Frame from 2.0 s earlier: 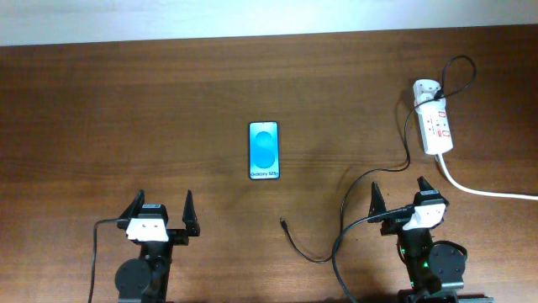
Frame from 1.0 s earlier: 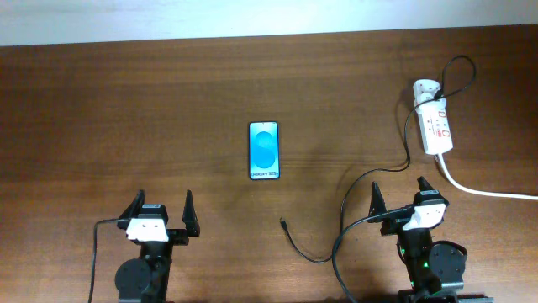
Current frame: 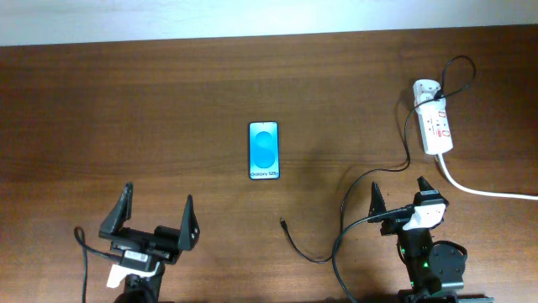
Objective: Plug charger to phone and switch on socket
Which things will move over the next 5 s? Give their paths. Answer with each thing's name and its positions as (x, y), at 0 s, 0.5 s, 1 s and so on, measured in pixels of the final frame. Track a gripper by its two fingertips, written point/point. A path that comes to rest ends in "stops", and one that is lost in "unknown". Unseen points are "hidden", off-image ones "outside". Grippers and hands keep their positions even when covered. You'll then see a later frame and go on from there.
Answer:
robot's left gripper: (133, 181)/(189, 193) (163, 108)/(208, 120) (208, 133)/(250, 136) (247, 146)/(288, 144) (250, 155)/(289, 152) (264, 159)/(302, 161) (266, 157)/(303, 159) (244, 146)/(281, 141) (241, 147)/(277, 143) (248, 151)/(283, 147) (248, 152)/(282, 149)

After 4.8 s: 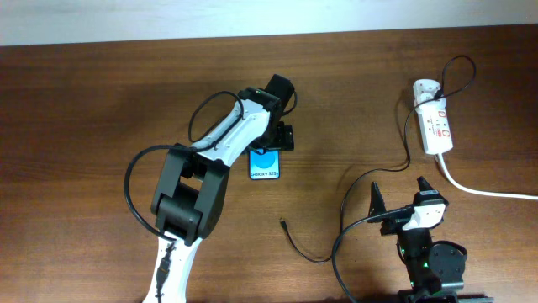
blue-screen Galaxy phone: (264, 151) (265, 151) (263, 151) (269, 141) (276, 131) (271, 110) (251, 104) stops
robot's left gripper: (247, 152)/(283, 149) (248, 153)/(281, 150) (249, 153)/(279, 151) (263, 159)/(292, 157) (293, 147)/(310, 128) (271, 120)/(275, 88) (253, 115)/(253, 81) stops
robot's right gripper: (375, 183)/(418, 178) (375, 183)/(418, 178) (375, 183)/(418, 178) (375, 183)/(418, 178) (375, 183)/(418, 178) (375, 183)/(418, 178) (375, 183)/(418, 178) (375, 183)/(418, 178) (337, 243)/(363, 196) (397, 189)/(452, 155) (307, 155)/(352, 145)

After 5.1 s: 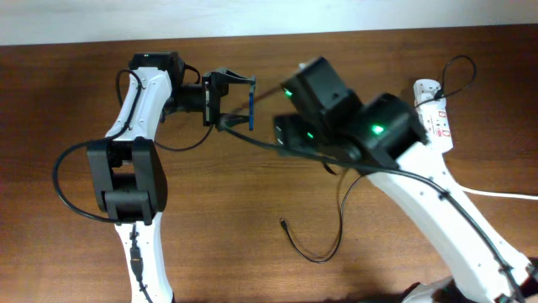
blue-screen Galaxy phone: (251, 104) hidden hidden hidden hidden hidden hidden (255, 104) (256, 103) (247, 97) (231, 95)
robot's left gripper: (254, 116)/(254, 82) (254, 117)/(254, 83) (253, 119)/(255, 85) (253, 120)/(255, 85) (252, 120)/(255, 85) (252, 122)/(254, 80) (253, 107)/(253, 87) (254, 105)/(254, 94) (254, 97)/(254, 96) (249, 106)/(249, 106) (205, 93)/(206, 93)
robot's right gripper: (279, 128)/(324, 120) (238, 105)/(269, 103) (241, 103)/(261, 103) (244, 104)/(257, 104) (251, 104)/(255, 104) (283, 94)/(284, 96) (265, 103)/(266, 104) (262, 102)/(262, 102) (265, 79)/(283, 107) (290, 194)/(317, 181) (285, 225)/(294, 223)

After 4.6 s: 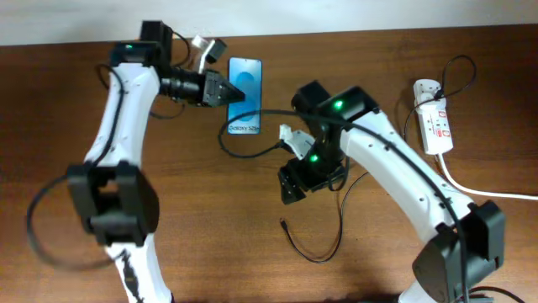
blue-screen Galaxy phone: (245, 96) (227, 94) (209, 93) (206, 93) (206, 93) (206, 93) (227, 77) (247, 61) stops
black charger cable: (387, 170) (387, 170) (387, 170) (387, 170) (387, 170) (387, 171) (377, 156) (367, 141) (366, 137) stops
robot's left gripper: (243, 97)/(244, 97) (205, 94)/(206, 94) (205, 95)/(206, 95) (205, 95)/(206, 95) (205, 95)/(206, 95) (205, 95)/(206, 94) (233, 73)/(234, 73) (246, 61)/(246, 61) stops
robot's right gripper: (286, 200)/(311, 188) (286, 227)/(295, 225) (284, 233)/(296, 232) (283, 236)/(294, 233) (282, 237)/(290, 236) (284, 236)/(287, 236) (257, 198)/(258, 198) (260, 151)/(260, 150) (264, 130)/(264, 130) (261, 128)/(261, 128) (258, 128)/(258, 128)

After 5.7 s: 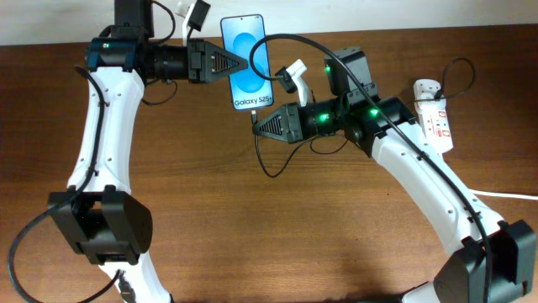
blue-screen Galaxy phone: (247, 62) (247, 62) (247, 62) (246, 63) (243, 73) (245, 96) (254, 139) (254, 148) stops
black charger cable: (364, 136) (364, 135) (364, 134) (364, 134) (362, 137) (362, 142) (363, 154) stops
robot's left gripper: (245, 63)/(245, 63) (245, 63)/(245, 63) (246, 63)/(246, 63) (245, 65)/(245, 65) (248, 73)/(248, 72) (231, 107)/(232, 106) (254, 145)/(255, 145) (253, 147)/(258, 145) (228, 154)/(259, 144) (162, 86)/(205, 81) (161, 86)/(205, 81)
robot's right gripper: (255, 130)/(255, 130) (256, 129)/(256, 129) (257, 126)/(257, 126) (256, 124)/(256, 124) (261, 117)/(262, 117) (274, 138)/(304, 141) (287, 149)/(322, 151) (288, 150)/(322, 151) (293, 152)/(329, 153) (435, 65)/(477, 82) (462, 101)/(498, 121)

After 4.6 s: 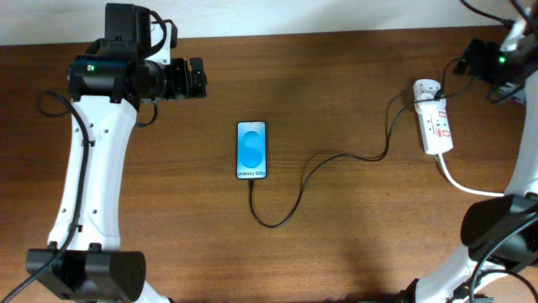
robot's right gripper: (457, 68)/(499, 87) (459, 104)/(494, 124) (444, 111)/(476, 131) (443, 114)/(473, 135) (440, 114)/(470, 135) (442, 112)/(471, 133) (441, 112)/(470, 133) (438, 116)/(468, 136) (492, 105)/(527, 136) (440, 185)/(478, 217) (418, 199)/(452, 232)

